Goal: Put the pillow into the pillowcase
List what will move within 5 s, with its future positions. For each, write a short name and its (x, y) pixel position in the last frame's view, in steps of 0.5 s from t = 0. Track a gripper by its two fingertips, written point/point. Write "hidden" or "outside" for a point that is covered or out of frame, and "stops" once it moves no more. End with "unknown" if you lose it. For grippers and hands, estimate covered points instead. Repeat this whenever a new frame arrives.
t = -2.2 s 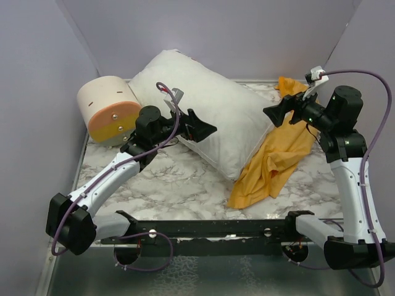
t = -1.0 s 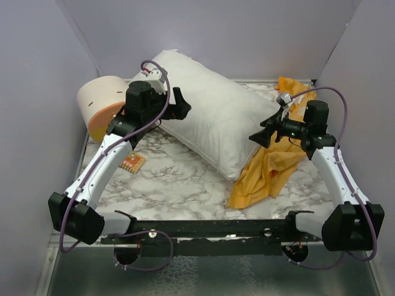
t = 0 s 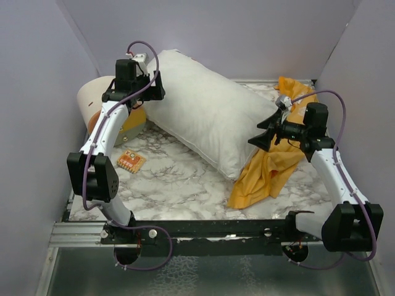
orange Mickey Mouse pillowcase: (280, 148) (280, 148) (280, 148) (280, 148) (280, 148) (280, 148) (280, 147) (283, 144) (290, 138) (290, 138) (291, 133)
robot's left gripper: (145, 93)/(164, 92) (149, 78)/(168, 78) (182, 97)/(199, 103) (199, 117)/(214, 131) (208, 122)/(222, 138) (213, 125)/(226, 142) (215, 129)/(227, 146) (217, 131)/(229, 148) stops
robot's right gripper: (249, 140)/(257, 125) (249, 138)/(259, 124) (254, 133)/(269, 120) (274, 136)/(291, 128) (274, 150)/(286, 140) (271, 157)/(280, 144) (267, 156)/(271, 150) (283, 144)/(284, 143) (302, 131)/(318, 120) (277, 163)/(286, 145) (280, 156)/(280, 155)

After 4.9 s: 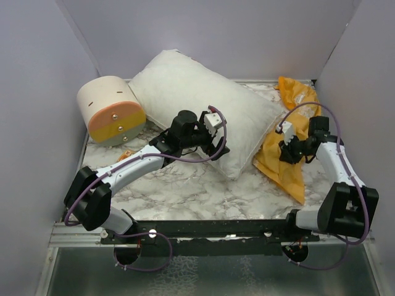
orange Mickey Mouse pillowcase: (290, 138) (296, 108) (290, 89) (258, 121) (256, 121) (256, 121) (256, 120) (259, 111) (263, 95) (244, 104) (239, 106)
robot's left gripper: (219, 133)/(230, 150) (218, 133)/(229, 151) (219, 131)/(232, 145) (213, 145)/(224, 148) (209, 151)/(222, 151) (219, 148)/(233, 149) (224, 140)/(226, 141) (217, 91)/(217, 91) (224, 43)/(225, 43) (169, 76)/(184, 71) (175, 113)/(188, 113)
robot's right gripper: (280, 158)/(281, 157) (289, 83)/(290, 82) (298, 40)/(299, 39) (230, 133)/(234, 120) (264, 125)/(273, 112) (269, 122)/(280, 115) (270, 120)/(274, 117) (276, 106)/(276, 105) (255, 119)/(255, 113) (250, 139)/(254, 119) (255, 139)/(265, 123)

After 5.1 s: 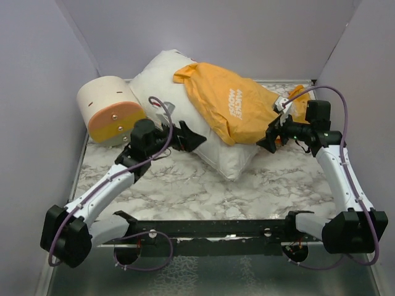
orange Mickey Mouse pillowcase: (239, 106) (239, 106) (240, 105) (258, 102) (278, 105) (264, 120) (249, 136) (239, 130) (232, 129) (229, 128) (225, 110)
robot's left gripper: (191, 132)/(205, 136) (217, 145)/(231, 153) (225, 135)/(239, 139) (237, 115)/(237, 115) (239, 88)/(239, 88) (222, 76)/(222, 76) (191, 70)/(191, 70) (166, 54)/(166, 54) (165, 61)/(165, 61) (164, 61)/(164, 61) (157, 5)/(157, 5)
robot's right gripper: (257, 142)/(269, 125) (284, 138)/(302, 126) (282, 137)/(297, 127) (305, 102)/(306, 101) (368, 43)/(370, 42) (327, 66)/(330, 64) (295, 85)/(298, 83) (282, 122)/(298, 112) (283, 115)/(298, 101) (283, 107)/(287, 103) (315, 38)/(317, 37)

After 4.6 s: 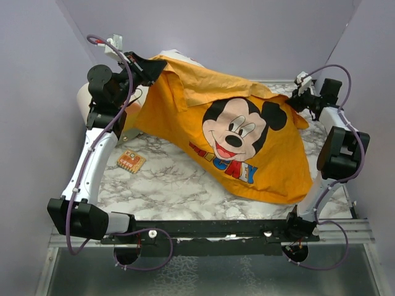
orange Mickey Mouse pillowcase: (228, 128) (224, 103) (220, 83) (224, 111) (221, 118) (222, 120) (221, 120) (221, 120) (226, 118) (228, 118) (225, 121)
robot's left gripper: (164, 60)/(164, 60) outside (171, 67)/(171, 67) (170, 135)/(170, 135) (156, 139)/(156, 139) (149, 140)/(161, 142) (172, 109)/(181, 110) (173, 121)/(182, 125) (168, 119)/(179, 123) (212, 121)/(221, 132) (228, 137)/(238, 146)
robot's right gripper: (286, 101)/(286, 100) outside (299, 113)/(300, 112) (288, 136)/(288, 135) (299, 150)/(299, 149) (287, 156)/(296, 142) (284, 132)/(295, 126) (283, 127)/(291, 129) (291, 116)/(291, 116) (299, 93)/(299, 92) (278, 125)/(279, 123)

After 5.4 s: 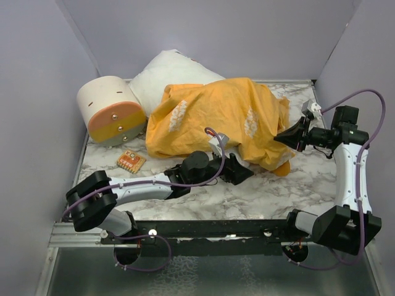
orange Mickey Mouse pillowcase: (222, 123) (222, 123) (223, 123) (223, 123) (221, 129) (219, 136) (220, 139) (233, 130) (255, 131) (259, 136) (266, 147)
robot's left gripper: (242, 165)/(253, 171) (239, 151)/(251, 148) (231, 140)/(241, 135) (223, 130)/(223, 130) (207, 147)/(207, 147) (189, 161)/(189, 161) (190, 160)/(190, 160) (204, 135)/(204, 135) (255, 100)/(255, 100) (266, 97)/(266, 97) (291, 120)/(293, 122)
robot's right gripper: (275, 137)/(275, 136) (272, 141)/(273, 140) (273, 141)/(273, 140) (277, 134)/(278, 131) (255, 117)/(260, 97) (218, 106)/(223, 89) (200, 105)/(208, 94) (241, 77)/(242, 76) (304, 97)/(305, 97) (320, 117)/(324, 117) (341, 147)/(351, 147)

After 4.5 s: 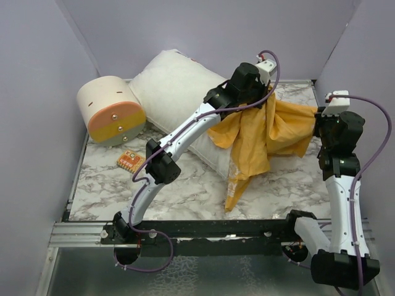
orange Mickey Mouse pillowcase: (259, 136) (266, 147) (268, 149) (267, 148) (267, 148) (270, 143) (281, 144) (288, 157) (288, 157) stops
robot's left gripper: (266, 97)/(266, 97) (291, 119)/(293, 120) (264, 111)/(275, 118) (217, 130)/(232, 145) (220, 171)/(231, 186) (232, 186)/(246, 201) (241, 182)/(255, 196) (243, 184)/(257, 201) (259, 202)/(268, 218) (260, 199)/(260, 199) (241, 172)/(241, 172)
robot's right gripper: (319, 117)/(323, 116) (343, 147)/(352, 147) (304, 148)/(323, 133) (291, 135)/(303, 115) (260, 124)/(268, 102) (237, 114)/(239, 110) (331, 87)/(337, 86) (293, 119)/(312, 109) (279, 138)/(293, 125) (277, 144)/(290, 131) (282, 142)/(294, 126)

